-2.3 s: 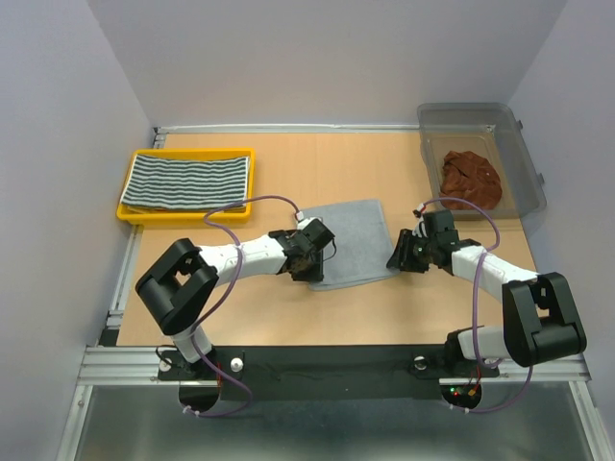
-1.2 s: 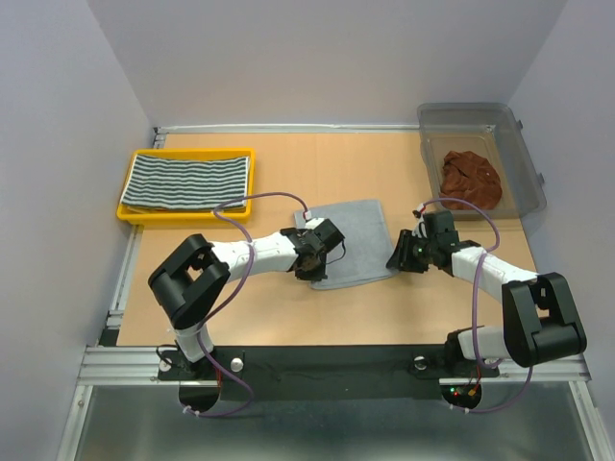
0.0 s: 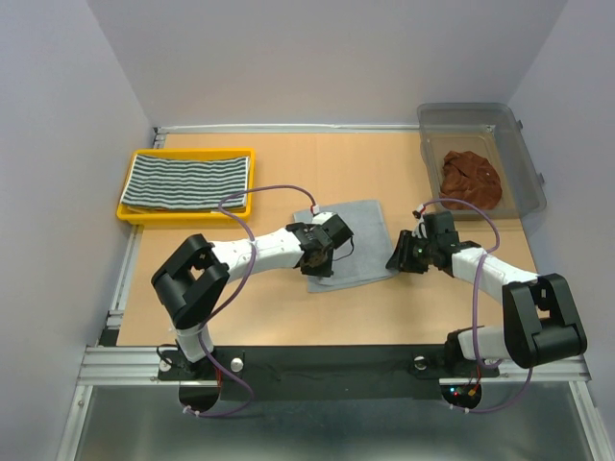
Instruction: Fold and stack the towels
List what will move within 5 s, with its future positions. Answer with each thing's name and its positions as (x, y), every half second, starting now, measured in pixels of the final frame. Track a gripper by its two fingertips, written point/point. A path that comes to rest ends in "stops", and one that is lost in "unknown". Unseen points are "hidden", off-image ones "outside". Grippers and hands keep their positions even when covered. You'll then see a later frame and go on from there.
robot's left gripper: (317, 273)/(324, 274) (316, 280)/(316, 280) (314, 279)/(314, 279) (314, 275)/(314, 275) (314, 283)/(314, 283) (312, 295)/(312, 295) (301, 285)/(323, 284) (302, 221)/(310, 219) (296, 222)/(303, 220) (282, 210)/(307, 208) (260, 194)/(288, 200)
robot's right gripper: (385, 266)/(393, 268) (386, 266)/(392, 268) (392, 266)/(392, 266) (393, 263)/(393, 263) (394, 257)/(394, 257) (395, 272)/(395, 272) (390, 250)/(401, 252) (359, 205)/(366, 208) (363, 213)/(370, 217) (377, 199)/(387, 199) (365, 195)/(372, 190)

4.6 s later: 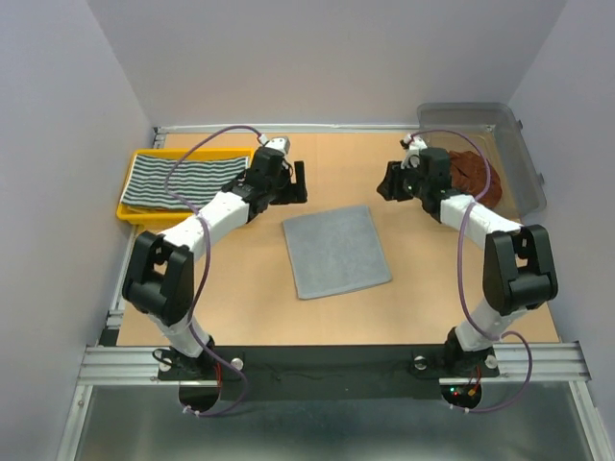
grey towel: (336, 252) (336, 252) (336, 252) (337, 250) (338, 250) (338, 250) (338, 250) (337, 251) (332, 236) (332, 252) (332, 257)
robot's left gripper: (279, 195)/(306, 195) (258, 197)/(286, 204) (255, 196)/(282, 204) (259, 202)/(284, 210) (276, 200)/(294, 207) (283, 213)/(295, 219) (290, 218)/(296, 220) (293, 217)/(293, 217) (290, 198)/(290, 198) (289, 238)/(289, 238) (291, 258)/(291, 258)
robot's right gripper: (376, 190)/(386, 188) (363, 201)/(370, 196) (357, 209)/(363, 205) (362, 207)/(366, 205) (365, 207)/(365, 207) (365, 208)/(365, 208) (366, 209)/(366, 209) (369, 210)/(369, 210) (372, 196)/(372, 196) (373, 223)/(373, 223) (374, 253)/(374, 253)

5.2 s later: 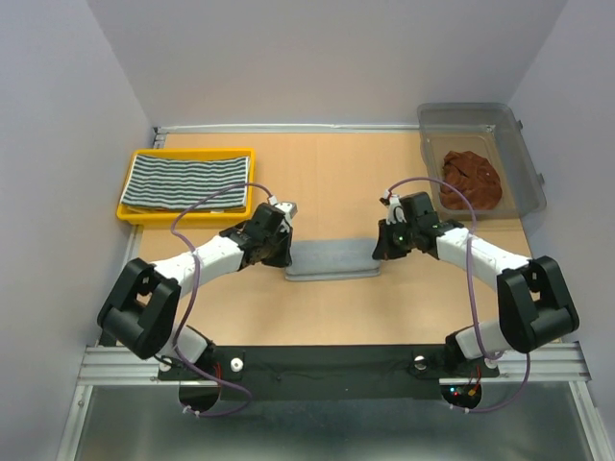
grey towel: (332, 259) (332, 255) (332, 247) (332, 256) (332, 258) (332, 260) (332, 261) stops
robot's left gripper: (290, 262)/(290, 262) (291, 231)/(291, 231) (287, 216)/(287, 216) (285, 246)/(285, 246) (286, 255)/(286, 255) (288, 259)/(288, 259) (288, 257)/(288, 257) (282, 274)/(301, 275) (302, 258)/(312, 258) (301, 282)/(308, 281) (301, 246)/(317, 242)
robot's right gripper: (372, 256)/(372, 256) (373, 237)/(373, 237) (371, 217)/(371, 217) (373, 239)/(373, 239) (373, 244)/(373, 244) (374, 249)/(374, 249) (374, 247)/(374, 247) (368, 255)/(377, 254) (360, 246)/(365, 246) (369, 271)/(374, 271) (350, 234)/(361, 235)

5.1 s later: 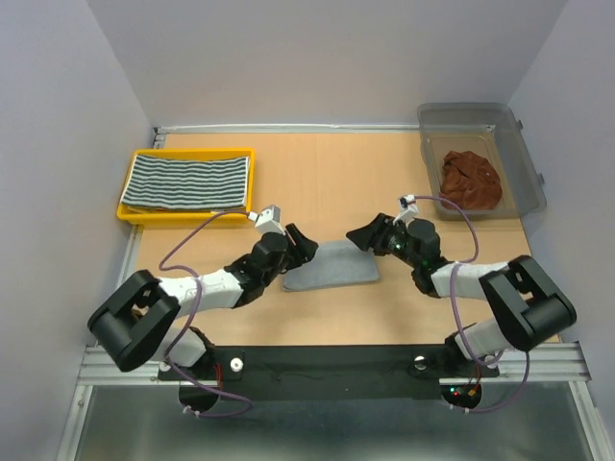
grey towel: (331, 265) (331, 264) (332, 264) (332, 264) (332, 264) (332, 264) (334, 263) (333, 263) (330, 264) (314, 236) (278, 189)
robot's left gripper: (303, 248)/(316, 243) (290, 262)/(297, 254) (276, 232)/(290, 222) (226, 222)/(253, 209) (219, 238)/(249, 228) (227, 240)/(255, 230) (253, 263)/(275, 249) (274, 261)/(292, 245) (287, 267)/(299, 254) (292, 234)/(292, 234) (246, 159)/(246, 159)
robot's right gripper: (347, 231)/(358, 233) (355, 242)/(365, 247) (358, 214)/(372, 214) (301, 265)/(316, 253) (282, 289)/(294, 274) (291, 277)/(291, 277) (296, 270)/(296, 270) (293, 264)/(293, 264) (290, 267)/(290, 267) (287, 271)/(310, 257) (304, 262)/(331, 245)

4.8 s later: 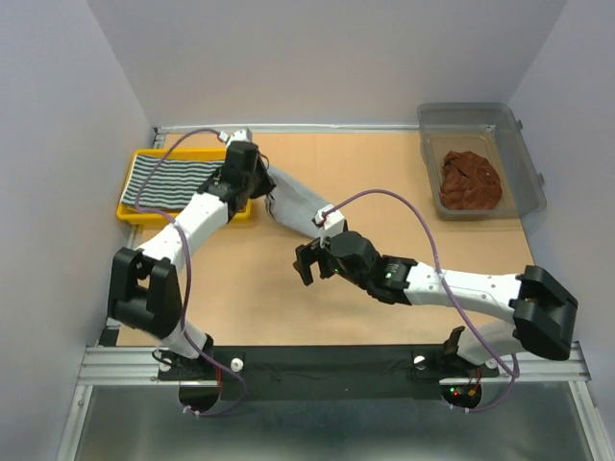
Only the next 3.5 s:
grey towel: (297, 204) (257, 172) (224, 159) (213, 167) (203, 175) (198, 177) stops
robot's left gripper: (271, 183)/(271, 183) (232, 137)/(232, 137) (195, 137)/(195, 137) (176, 163)/(176, 163) (164, 169)/(174, 169) (140, 159)/(171, 151) (112, 199)/(154, 184) (95, 267)/(131, 246)
robot's right gripper: (294, 262)/(321, 245) (313, 268)/(339, 249) (316, 269)/(343, 250) (316, 271)/(342, 252) (315, 273)/(341, 254) (345, 225)/(377, 218) (460, 184)/(497, 199) (503, 223)/(540, 239)

